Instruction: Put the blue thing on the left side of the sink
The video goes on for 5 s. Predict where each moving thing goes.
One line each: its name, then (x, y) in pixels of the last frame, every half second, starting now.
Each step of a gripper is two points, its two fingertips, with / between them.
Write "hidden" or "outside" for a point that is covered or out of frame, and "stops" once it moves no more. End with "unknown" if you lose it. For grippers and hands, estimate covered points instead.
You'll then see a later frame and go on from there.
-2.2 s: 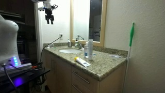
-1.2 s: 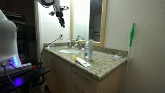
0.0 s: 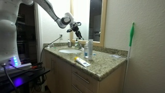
small blue object: (86, 54) (86, 54) (86, 54) (86, 54) (86, 54) (86, 54) (86, 54) (86, 54) (86, 53) (85, 48) (78, 42)
gripper: (80, 39)/(81, 38) (84, 42)/(87, 41) (82, 46)/(87, 45) (83, 48)/(88, 47) (83, 51)/(89, 50) (85, 52)/(91, 51) (84, 53)/(90, 53) (85, 55)/(90, 54) (87, 55)/(90, 54) (86, 50)/(88, 49) (79, 42)/(81, 41)

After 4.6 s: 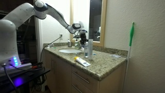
small blue object: (84, 46) (77, 41) (73, 39) (65, 39) (61, 39) (62, 40) (63, 41) (63, 43) (62, 44) (64, 44) (65, 45)
gripper: (85, 47)/(87, 47) (78, 41)/(79, 41) (75, 40)/(76, 39) (67, 40)/(68, 40) (64, 39)/(63, 39) (64, 40)/(63, 39) (65, 41)/(64, 41) (64, 43)/(63, 43) (64, 44)/(63, 43) (65, 43)/(64, 43) (67, 45)/(66, 45)

